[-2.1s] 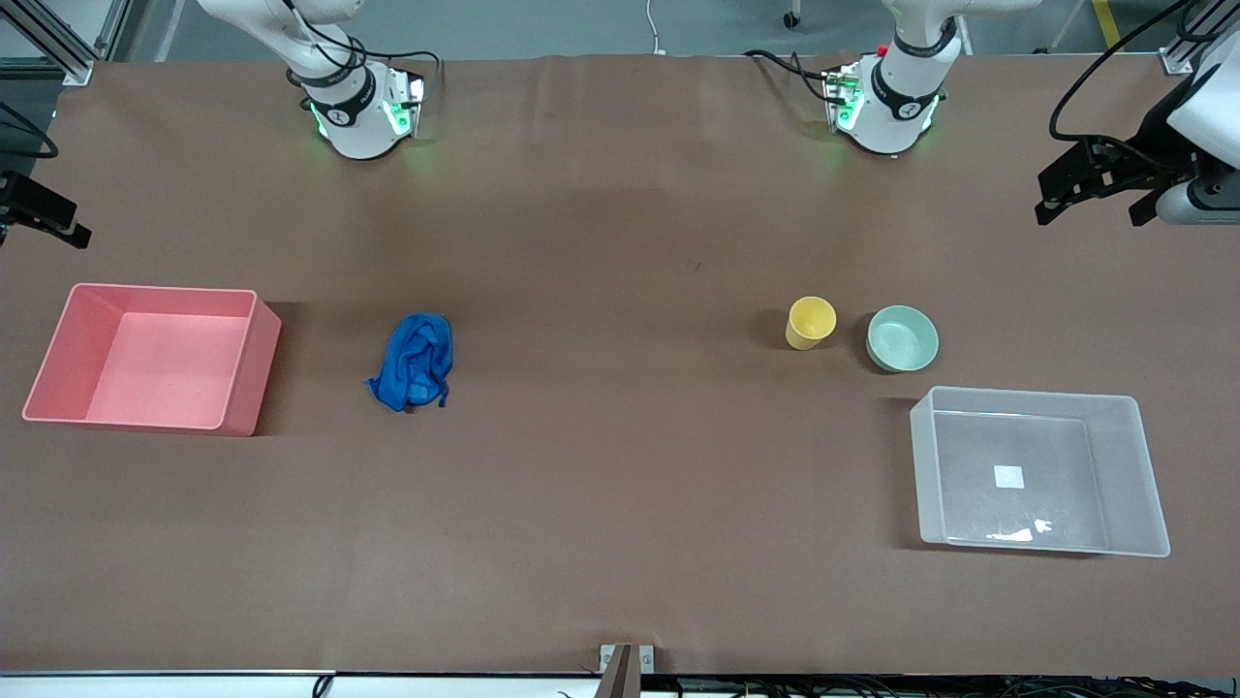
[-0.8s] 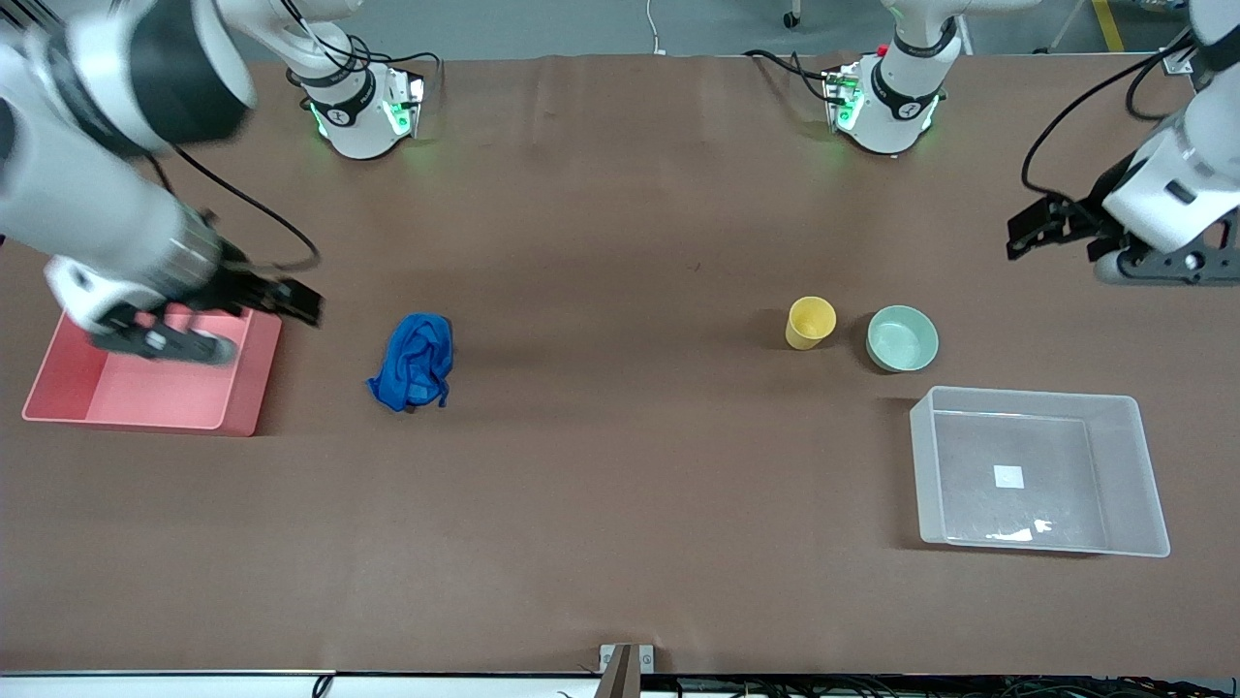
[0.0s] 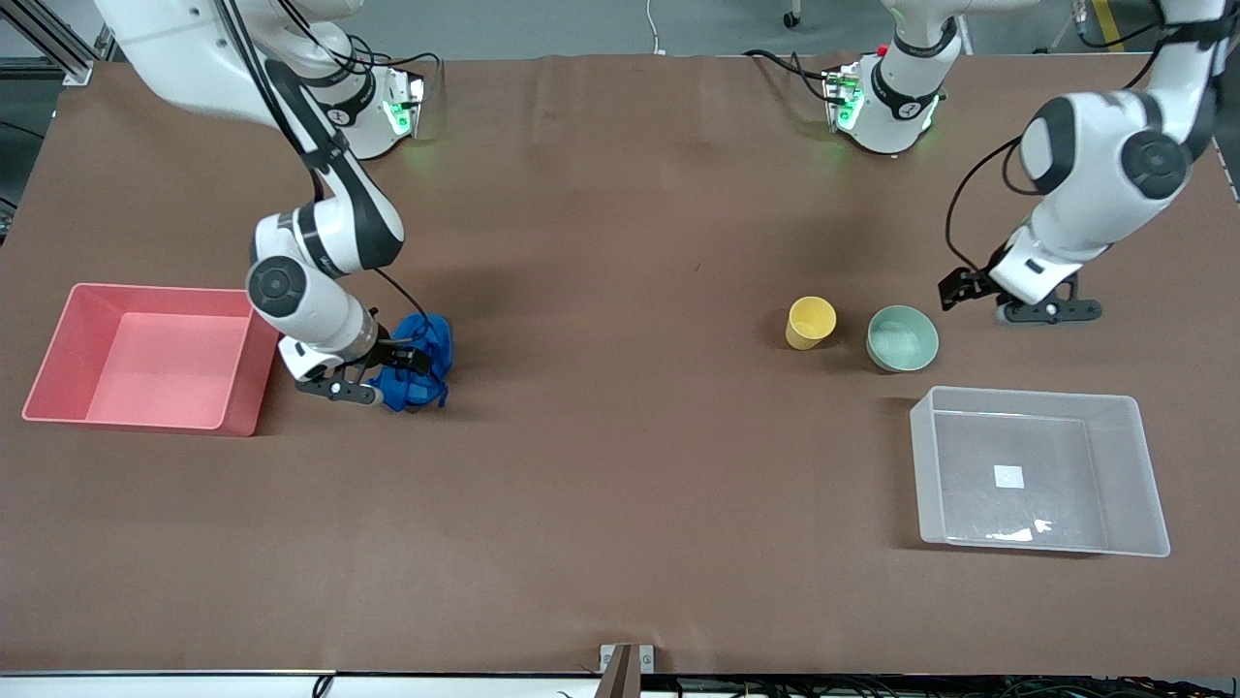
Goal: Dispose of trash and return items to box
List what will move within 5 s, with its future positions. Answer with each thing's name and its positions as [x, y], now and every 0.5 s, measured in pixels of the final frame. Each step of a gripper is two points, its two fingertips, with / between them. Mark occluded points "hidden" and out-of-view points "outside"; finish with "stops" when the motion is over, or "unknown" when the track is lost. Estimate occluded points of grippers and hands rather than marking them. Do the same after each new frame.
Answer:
crumpled blue cloth: [413, 363] [413, 363] [413, 363] [383, 363] [247, 331] [115, 330] [159, 342] [200, 351] stops
mint green bowl: [901, 337] [901, 337] [903, 337] [923, 324] [997, 358] [1036, 447] [1030, 470] [1023, 483] stops
robot's left gripper: [945, 307]/[996, 306] [913, 333]/[957, 332] [922, 337]/[936, 336] [953, 328]/[955, 328] [1034, 362]/[1035, 361] [1069, 450]/[1071, 450] [1064, 469]/[1065, 468] [1052, 487]/[1056, 487] [1068, 500]/[1116, 499] [1071, 420]/[1142, 422] [1013, 273]/[1090, 275]
robot's right gripper: [372, 361]/[420, 370] [376, 359]/[423, 367] [387, 362]/[416, 367] [365, 359]/[374, 361] [212, 324]/[223, 326] [85, 332]/[96, 332] [165, 353]/[172, 352] [168, 357]/[197, 350] [67, 335]/[125, 330] [51, 299]/[126, 306] [40, 245]/[118, 252]

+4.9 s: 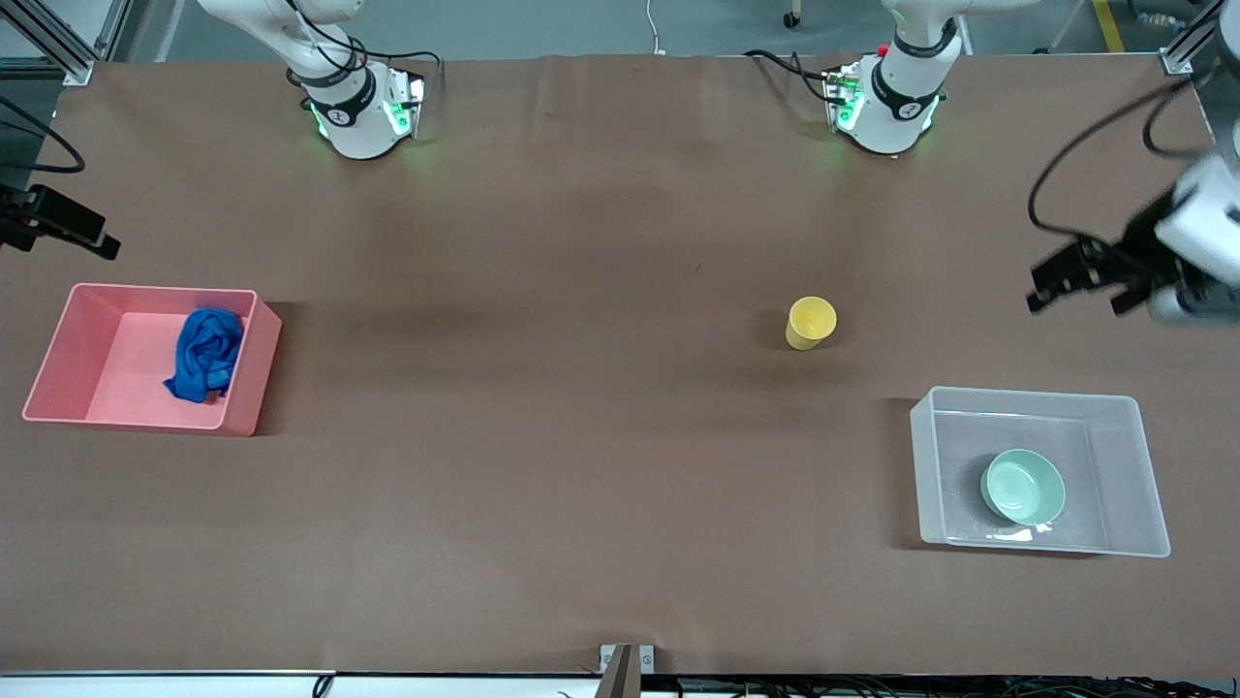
yellow cup: [810, 322] [810, 322] [810, 322] [810, 322] [810, 322] [874, 347] [960, 381] [1003, 419] [1028, 457] [1034, 465] [1036, 465]
robot's left gripper: [1033, 306]/[1109, 308] [959, 263]/[1032, 265] [853, 306]/[912, 309] [813, 326]/[860, 330] [813, 324]/[835, 326] [828, 328]/[830, 329] [955, 371]/[958, 371] [1052, 460]/[1055, 460] [1051, 464]/[1054, 464] [1041, 464]/[1058, 465] [1090, 478]/[1157, 483]

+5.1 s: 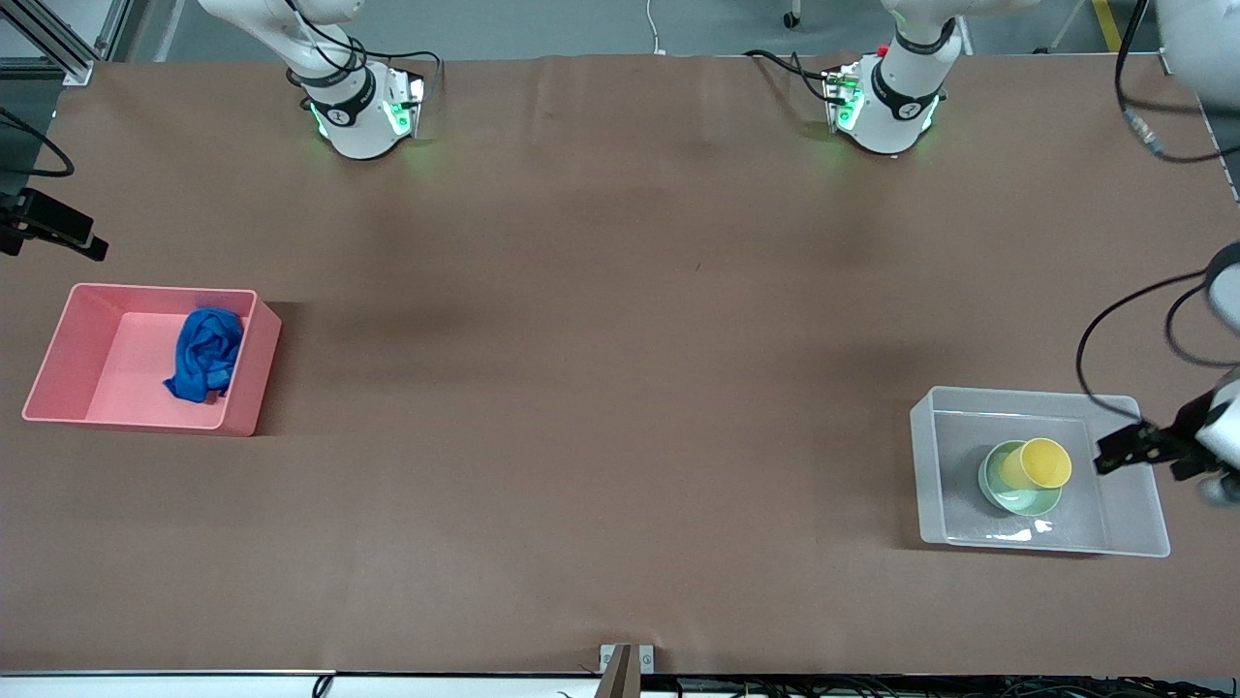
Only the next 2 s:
robot's left gripper: [1100, 468]/[1170, 473] [1096, 320]/[1181, 328] [1089, 223]/[1179, 226] [1076, 243]/[1164, 247] [1073, 239]/[1159, 243]

